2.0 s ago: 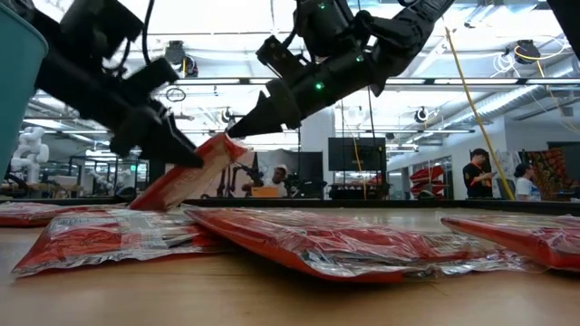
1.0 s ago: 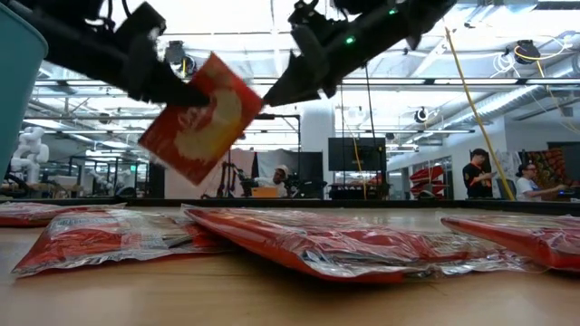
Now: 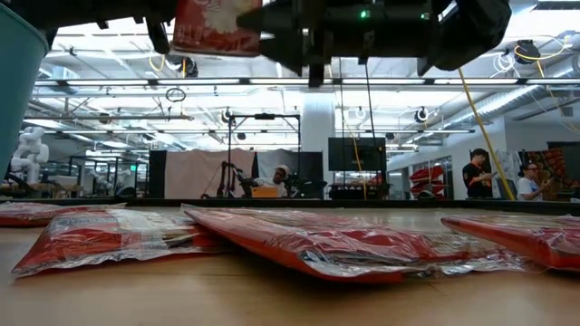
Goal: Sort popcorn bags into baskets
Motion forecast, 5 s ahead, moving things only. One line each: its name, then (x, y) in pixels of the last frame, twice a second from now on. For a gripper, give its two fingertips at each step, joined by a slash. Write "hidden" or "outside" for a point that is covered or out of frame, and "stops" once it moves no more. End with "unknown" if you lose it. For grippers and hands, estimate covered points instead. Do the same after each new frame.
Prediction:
red popcorn bag: (218, 7) (218, 3) (232, 11) (246, 19) (258, 25) (254, 32) (252, 31) (249, 26) (221, 11) (139, 7) hidden
robot's left gripper: outside outside outside outside outside outside/(215, 15) outside/(213, 24) (224, 21)/(215, 52) (212, 22)/(210, 26) outside outside
robot's right gripper: (237, 24)/(245, 45) (238, 21)/(239, 23) (240, 58)/(241, 59) (281, 36)/(281, 37) (304, 41)/(304, 42) (298, 37)/(298, 38) (293, 19)/(292, 22) (288, 18)/(288, 21) (280, 14)/(277, 27) outside/(276, 6) (299, 6)/(295, 34)

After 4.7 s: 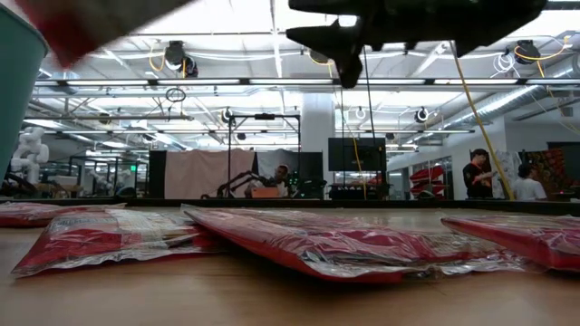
red popcorn bag: (47, 214) (47, 214) (47, 214) (47, 214) (47, 214) (47, 214) (47, 214) (47, 214) (47, 214) (131, 214) (148, 214)
robot's left gripper: outside outside outside outside outside outside (188, 49)/(179, 51) (115, 118)/(112, 121) (21, 190)/(25, 196) (158, 204)/(160, 205) (181, 172)/(183, 171)
robot's right gripper: (286, 6)/(284, 32) (301, 4)/(297, 32) (303, 1)/(299, 29) (301, 4)/(298, 32) (301, 3)/(299, 31) (304, 0)/(303, 29) (338, 67)/(338, 90) (292, 104)/(297, 115) (279, 120)/(284, 126) (278, 120)/(284, 126) (280, 139)/(289, 146)

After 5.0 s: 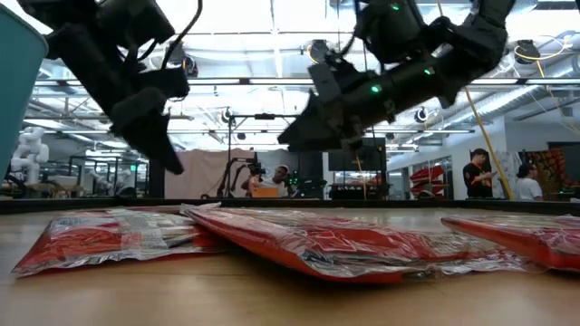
red popcorn bag: (148, 214) (154, 213) (160, 213) (166, 213) (189, 213) (192, 210) (198, 191) (207, 162) (209, 131) (205, 98) (201, 64)
robot's left gripper: (181, 172)/(183, 171) (171, 203)/(174, 204) (186, 177)/(189, 174) (177, 205)/(180, 205) (205, 207)/(206, 208) (211, 203)/(211, 204) (222, 113)/(223, 106) (208, 86)/(207, 82) (227, 131)/(227, 131) (218, 128)/(217, 128) (204, 46)/(203, 45)
robot's right gripper: (280, 139)/(289, 146) (267, 135)/(276, 139) (255, 183)/(262, 182) (239, 174)/(241, 165) (261, 198)/(253, 180) (249, 216)/(241, 203) (247, 183)/(247, 182) (258, 133)/(258, 133) (253, 130)/(253, 130) (256, 129)/(257, 130) (235, 91)/(242, 100)

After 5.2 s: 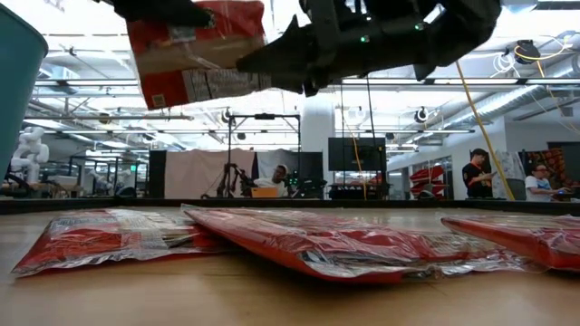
red popcorn bag: (199, 51) (189, 38) (193, 47) (198, 65) (201, 80) (201, 87) hidden hidden hidden hidden hidden
robot's left gripper: (211, 19)/(210, 18) outside (205, 0)/outside (213, 25)/(206, 11) (207, 69)/(201, 61) (184, 61)/(183, 59) outside outside outside outside outside
robot's right gripper: (236, 69)/(242, 78) (242, 52)/(243, 54) (252, 49)/(252, 49) (255, 61)/(255, 61) (258, 78)/(258, 78) (256, 72)/(256, 73) (263, 79)/(265, 86) (274, 78)/(275, 86) stops

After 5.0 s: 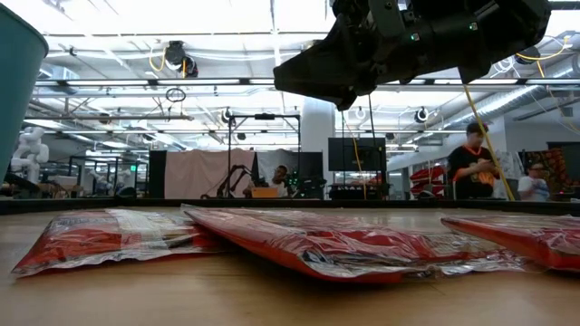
robot's right gripper: (274, 75)/(275, 85) (274, 75)/(275, 85) (274, 75)/(275, 85) (274, 74)/(275, 84) (274, 74)/(275, 84) (281, 59)/(280, 72) (282, 57)/(281, 70) (302, 65)/(301, 82) (339, 89)/(344, 109) (292, 184)/(310, 200) (297, 236)/(311, 247)

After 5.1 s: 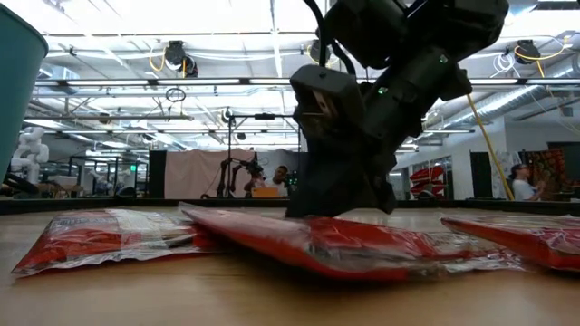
red popcorn bag: (344, 243) (317, 216) (288, 149) (281, 128) (266, 131) (257, 139) (257, 138) (258, 127) (263, 73) (268, 20) (260, 5)
robot's left gripper: outside outside (202, 36)/(199, 20) (234, 81)/(241, 72) (239, 92)/(238, 92) (231, 99)/(230, 98) (237, 92)/(237, 92) (238, 92)/(237, 91) (225, 81)/(224, 78) (202, 53)/(203, 50) (198, 12)/(197, 5)
robot's right gripper: (302, 241)/(310, 247) (272, 154)/(272, 155) (267, 63)/(267, 63) (272, 22)/(272, 22) (274, 41)/(274, 41) (297, 67)/(300, 77) (273, 56)/(277, 65) (255, 91)/(256, 92) (282, 54)/(283, 54) outside outside

